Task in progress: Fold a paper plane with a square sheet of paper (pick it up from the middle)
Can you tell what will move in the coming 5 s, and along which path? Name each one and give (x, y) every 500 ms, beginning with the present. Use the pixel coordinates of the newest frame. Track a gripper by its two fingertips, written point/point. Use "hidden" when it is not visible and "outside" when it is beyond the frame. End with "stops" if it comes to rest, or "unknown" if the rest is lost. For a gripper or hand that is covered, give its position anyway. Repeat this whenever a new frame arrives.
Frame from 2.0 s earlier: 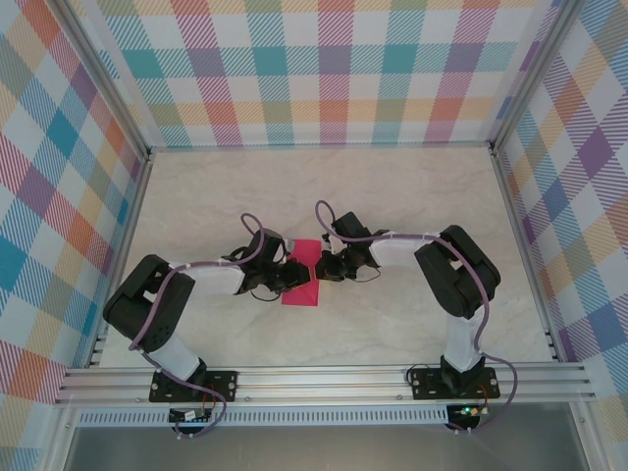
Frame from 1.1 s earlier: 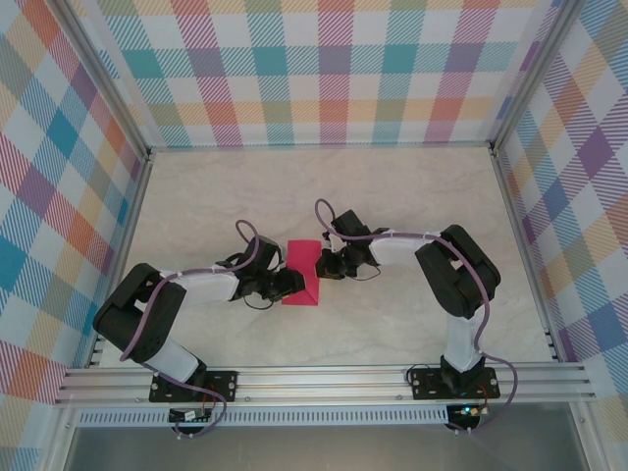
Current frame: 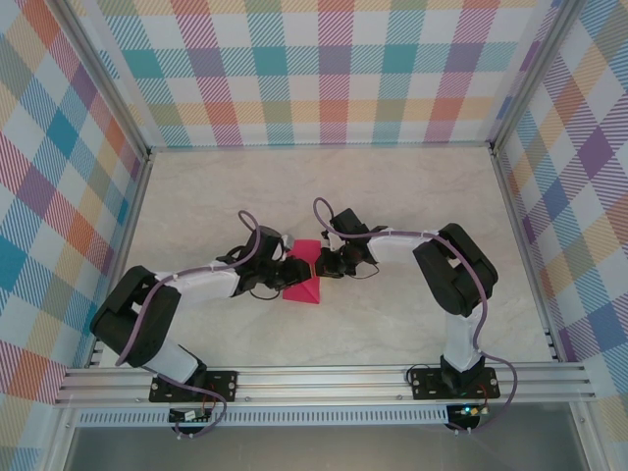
robot's left gripper: (306, 278)/(312, 276) (306, 281)/(310, 279) (306, 283)/(310, 281) (307, 283)/(309, 283) (307, 283)/(308, 283) (307, 283)/(308, 283) (307, 283)/(308, 283) (307, 283)/(308, 283) (305, 282)/(308, 281) (295, 273)/(298, 272) (275, 257)/(281, 255)
robot's right gripper: (317, 274)/(318, 274) (317, 274)/(318, 274) (318, 273)/(319, 274) (323, 269)/(328, 269) (315, 287)/(318, 288) (314, 297)/(317, 297) (320, 306)/(322, 306) (313, 298)/(316, 298) stops

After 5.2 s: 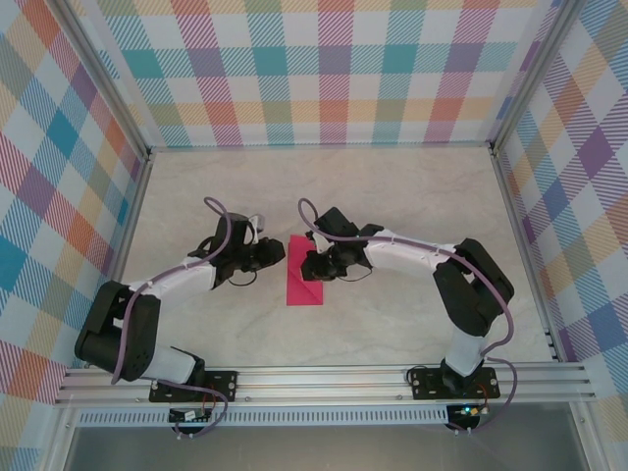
red sheet of paper: (305, 271) (305, 271) (305, 271) (306, 270) (306, 270) (306, 268) (306, 268) (306, 268) (298, 260) (255, 263) (276, 263)
robot's left gripper: (280, 254)/(285, 252) (295, 270)/(296, 270) (298, 276)/(299, 276) (299, 275)/(299, 274) (299, 274)/(299, 274) (296, 270)/(303, 266) (293, 276)/(303, 271) (302, 272)/(307, 269) (294, 259)/(294, 259) (270, 248)/(271, 248) (302, 265)/(306, 267)
robot's right gripper: (304, 278)/(307, 278) (304, 283)/(306, 284) (304, 287)/(307, 287) (308, 291)/(311, 291) (323, 307)/(326, 307) (314, 273)/(318, 272) (317, 271)/(322, 271) (319, 272)/(324, 272) (331, 251)/(346, 253) (352, 247)/(385, 249) (375, 248)/(408, 256)

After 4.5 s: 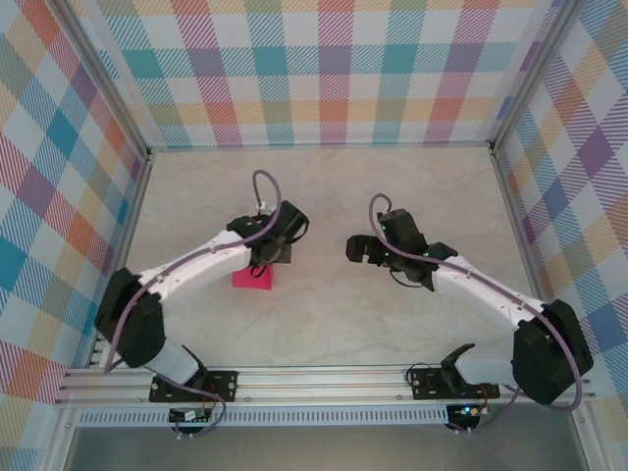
red sheet of paper: (255, 263) (276, 263) (297, 262) (305, 262) (305, 262) (306, 264) stops
robot's left gripper: (270, 248)/(271, 248) (302, 265)/(306, 266) (310, 265)/(323, 268) (278, 249)/(297, 247) (258, 262)/(277, 255) (257, 263)/(275, 256) (268, 263)/(284, 256) (290, 262)/(296, 259) (293, 269)/(298, 267) stops
robot's right gripper: (352, 247)/(384, 249) (374, 248)/(407, 255) (381, 248)/(413, 260) (349, 258)/(374, 266) (303, 279)/(324, 284) (301, 282)/(310, 284) (313, 286)/(313, 286) (320, 285)/(322, 285) (324, 287)/(330, 289) stops

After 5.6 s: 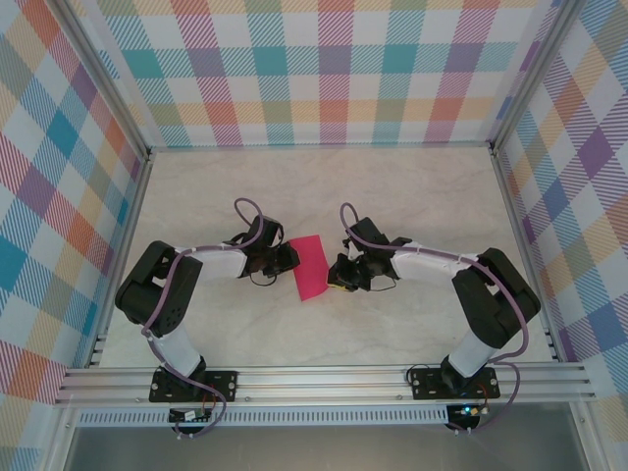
robot's right gripper: (328, 284)/(331, 285) (323, 279)/(323, 279) (310, 270)/(310, 270) (303, 270)/(303, 271) (301, 271)/(302, 271) (302, 274)/(303, 274) stops

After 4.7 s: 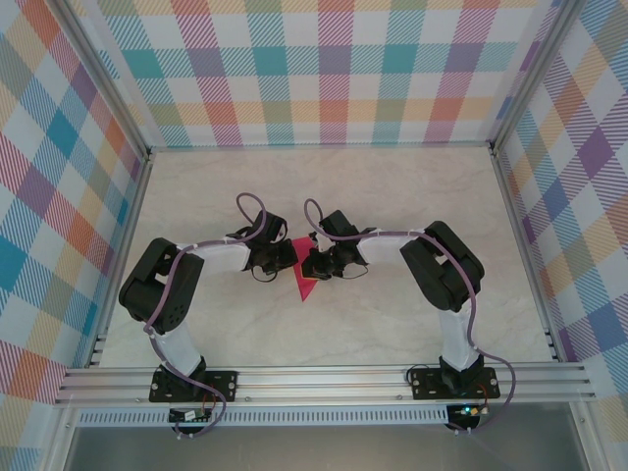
robot's left gripper: (293, 261)/(295, 261) (289, 258)/(293, 256) (268, 267)/(271, 265) (273, 273)/(277, 271) (302, 283)/(303, 283) (303, 294)/(304, 293) (303, 294)/(305, 293) (306, 288)/(307, 287) (306, 292)/(308, 292) stops

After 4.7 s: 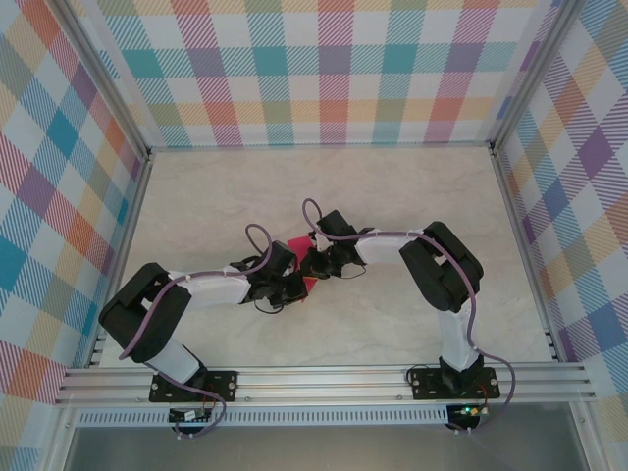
robot's right gripper: (302, 275)/(304, 275) (314, 267)/(318, 268) (313, 284)/(314, 285) (309, 283)/(310, 283) (310, 282)/(311, 283) (309, 282)/(310, 282) (309, 282)/(310, 282) (309, 282)/(310, 282) (309, 281)/(311, 281) (322, 261)/(324, 261) (332, 244)/(340, 246)

